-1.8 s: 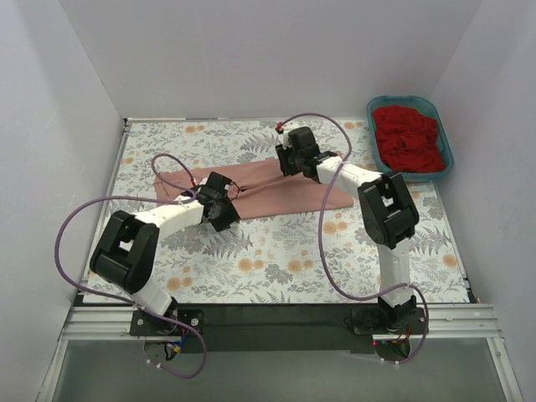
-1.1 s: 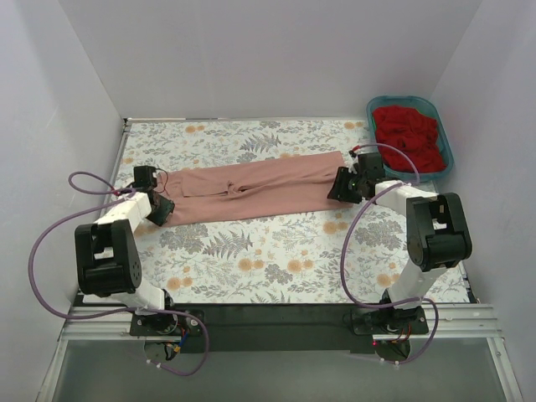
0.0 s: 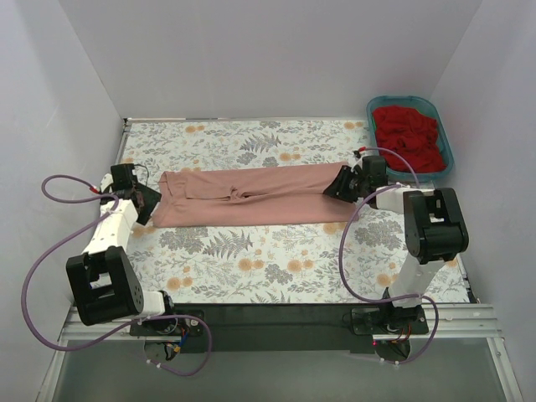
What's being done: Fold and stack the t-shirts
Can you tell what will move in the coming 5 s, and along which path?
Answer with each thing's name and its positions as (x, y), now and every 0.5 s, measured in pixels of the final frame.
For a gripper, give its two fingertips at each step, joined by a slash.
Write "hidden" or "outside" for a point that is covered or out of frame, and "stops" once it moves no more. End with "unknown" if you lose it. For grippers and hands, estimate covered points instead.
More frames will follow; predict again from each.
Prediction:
dusty pink t-shirt: (255, 196) (256, 196) (257, 196) (258, 196) (260, 203) (253, 211) (244, 206) stops
robot's left gripper: (150, 216)/(157, 202) (155, 220)/(164, 204) (189, 207)/(202, 192) (201, 207)/(215, 193) (198, 198)/(211, 187) (199, 169)/(216, 161) (206, 160)/(227, 152) (203, 160)/(226, 146) (183, 222)/(206, 205) (181, 228)/(204, 211) (190, 229)/(212, 213)
robot's right gripper: (325, 191)/(331, 194) (343, 184)/(349, 187) (328, 181)/(333, 181) (320, 182)/(325, 181) (319, 196)/(325, 196) (284, 274)/(288, 270) (272, 262)/(281, 254) (269, 252)/(280, 242) (260, 261)/(271, 246) (265, 256)/(276, 241) (274, 254)/(286, 239)

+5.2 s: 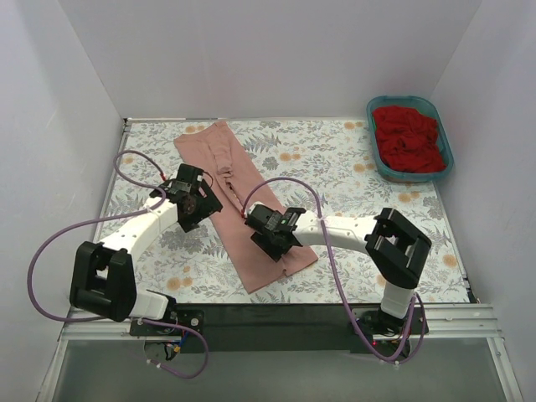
robot's left gripper: (199, 226)/(219, 211) (233, 221)/(240, 216) (250, 218)/(256, 215) (249, 212)/(260, 207) (224, 174)/(235, 166) (222, 178)/(231, 174) (228, 169)/(241, 169) (223, 160)/(238, 163) (226, 161)/(238, 167) (227, 168)/(232, 172) (232, 162)/(233, 162)
robot's right gripper: (278, 253)/(290, 238) (277, 241)/(287, 233) (276, 265)/(276, 265) (283, 267)/(283, 267) (288, 245)/(290, 244) (293, 247)/(295, 246) (293, 247)/(295, 246) (295, 251)/(297, 249) stops

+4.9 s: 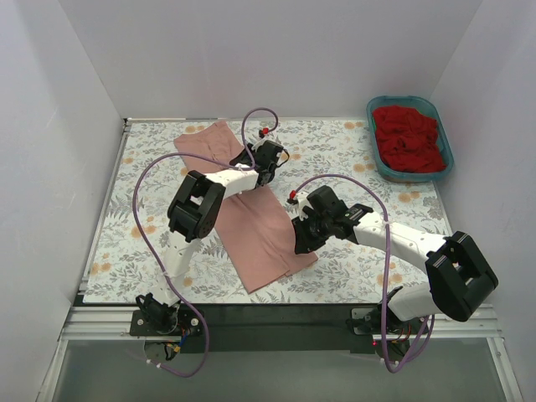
robot's left gripper: (231, 163)/(233, 163) (233, 165)/(238, 168) (237, 156)/(256, 159) (218, 170)/(232, 165) (228, 172)/(240, 169) (228, 172)/(250, 166) (221, 233)/(246, 223) (219, 276)/(243, 266) (226, 279)/(241, 272) (234, 281)/(238, 279) (233, 287)/(235, 286)
robot's right gripper: (295, 251)/(297, 250) (296, 252)/(298, 251) (298, 251)/(300, 250) (298, 257)/(304, 253) (292, 266)/(297, 263) (287, 263)/(298, 255) (299, 258)/(309, 254) (297, 265)/(305, 263) (301, 264)/(301, 264) (300, 264)/(300, 264) (304, 269)/(304, 269)

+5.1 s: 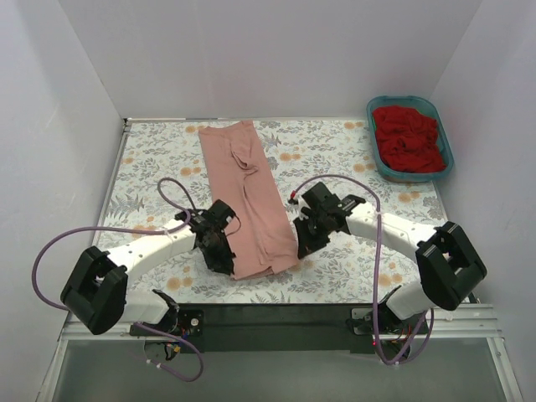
dusty pink t-shirt: (249, 200) (242, 178) (242, 175) (242, 174) (241, 173) (241, 173) (241, 173) (241, 173) (241, 175) (241, 180) (240, 182)
robot's left gripper: (231, 274)/(233, 273) (215, 202)/(217, 201) (212, 185)/(214, 184) (211, 184)/(213, 183) (210, 181)/(212, 180) (208, 187)/(213, 184) (213, 180)/(225, 171) (239, 211)/(242, 210) (240, 215)/(242, 213) (236, 222)/(240, 219) (221, 202)/(224, 200)
robot's right gripper: (299, 256)/(299, 256) (274, 191)/(274, 191) (276, 181)/(276, 181) (274, 180)/(274, 180) (273, 177)/(273, 177) (271, 179)/(273, 178) (273, 171)/(275, 171) (257, 186)/(257, 186) (252, 182)/(252, 182) (249, 156)/(251, 155) (260, 180)/(263, 178)

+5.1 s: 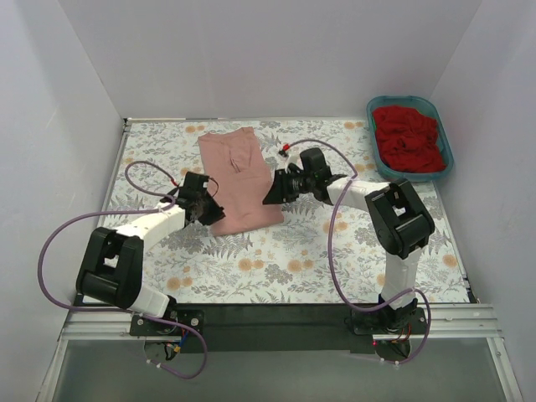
dusty pink t-shirt: (240, 182) (245, 191) (246, 193) stops
robot's left gripper: (222, 217)/(224, 215) (221, 237)/(222, 236) (214, 237)/(219, 231) (211, 235)/(216, 229) (216, 194)/(218, 191) (216, 192)/(217, 190) (198, 190)/(210, 175) (205, 247)/(230, 233) (212, 248)/(227, 241) (220, 246)/(225, 244) (223, 249)/(225, 248)
robot's right gripper: (263, 201)/(267, 201) (278, 223)/(280, 223) (262, 226)/(265, 225) (241, 241)/(244, 240) (259, 178)/(262, 178) (267, 180)/(269, 182) (278, 167)/(285, 167) (295, 225)/(314, 220) (297, 242)/(316, 236) (292, 241)/(310, 235) (284, 236)/(299, 232)

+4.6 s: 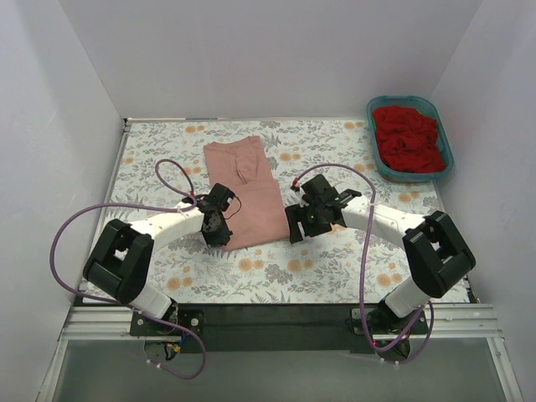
dusty pink t-shirt: (246, 193) (245, 197) (245, 198) (244, 199) (255, 224) (260, 235) (254, 225) (253, 222) stops
robot's left gripper: (222, 246)/(225, 244) (222, 249)/(224, 249) (223, 250)/(225, 249) (223, 252)/(225, 251) (237, 290)/(239, 289) (237, 279)/(239, 277) (223, 240)/(225, 238) (213, 223)/(215, 222) (212, 212)/(213, 211) (211, 215)/(213, 214) (200, 207)/(216, 194)
robot's right gripper: (291, 241)/(309, 235) (284, 236)/(299, 231) (281, 239)/(293, 235) (284, 241)/(284, 241) (313, 278)/(313, 278) (309, 245)/(309, 245) (290, 207)/(290, 207) (278, 192)/(278, 192) (273, 186)/(273, 186) (273, 195)/(273, 195) (275, 186)/(284, 182)

